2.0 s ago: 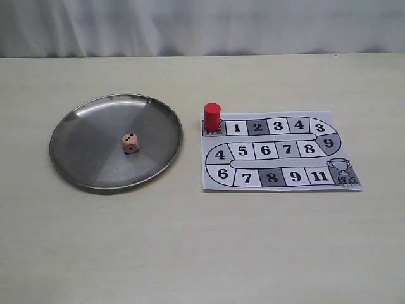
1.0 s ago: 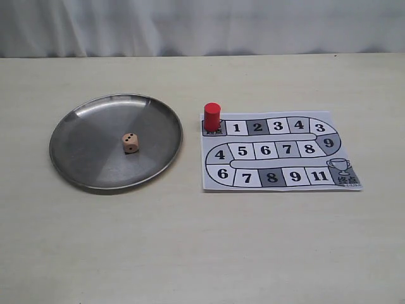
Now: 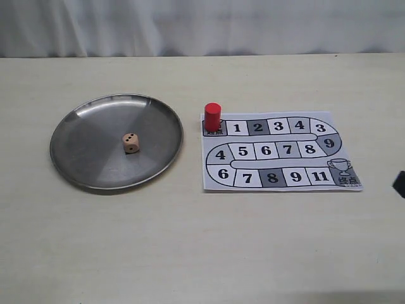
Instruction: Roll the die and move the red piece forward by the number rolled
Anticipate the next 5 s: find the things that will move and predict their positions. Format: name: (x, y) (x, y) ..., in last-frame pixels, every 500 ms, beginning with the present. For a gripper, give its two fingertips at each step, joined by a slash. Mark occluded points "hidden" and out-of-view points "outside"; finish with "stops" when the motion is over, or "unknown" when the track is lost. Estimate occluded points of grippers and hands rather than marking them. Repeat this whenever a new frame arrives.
wooden die: (130, 143) hidden hidden hidden hidden (257, 146) (243, 169) stops
robot's right gripper: outside (201, 138)/(229, 131) (119, 144)/(146, 130) (138, 107)/(156, 96) (252, 93)/(272, 87) (248, 124)/(274, 116) (246, 109)/(279, 98) (266, 90)/(268, 89) (265, 171)/(267, 170) (259, 179)/(261, 178) (236, 135)/(258, 127)

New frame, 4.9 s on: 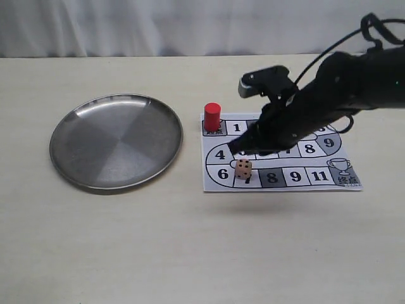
red cylindrical game piece: (212, 117) (212, 117) (212, 117) (217, 90) (239, 114) (244, 122) (252, 121) (263, 119) (271, 70) (285, 111) (285, 117)
robot's right gripper: (248, 154)/(258, 151) (194, 120)/(226, 101) (204, 121)/(219, 112) (205, 107)/(221, 99) (234, 104)/(250, 97) (235, 126)/(250, 119) (255, 58)/(274, 51) (256, 123)/(272, 117) (262, 95)/(279, 88) (276, 107)/(293, 101) (277, 117)/(294, 111)

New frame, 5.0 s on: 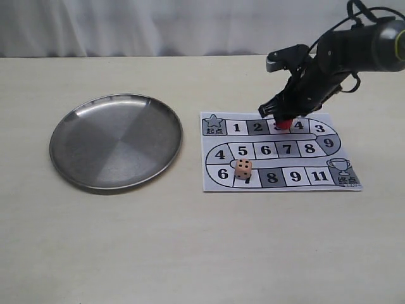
red cylindrical game piece: (285, 117) (291, 117) (297, 117) (302, 117) stops
robot's right gripper: (277, 117)/(294, 111) (299, 92)/(318, 88) (293, 122)/(310, 118) (291, 68)/(333, 63) outside outside outside outside outside outside outside

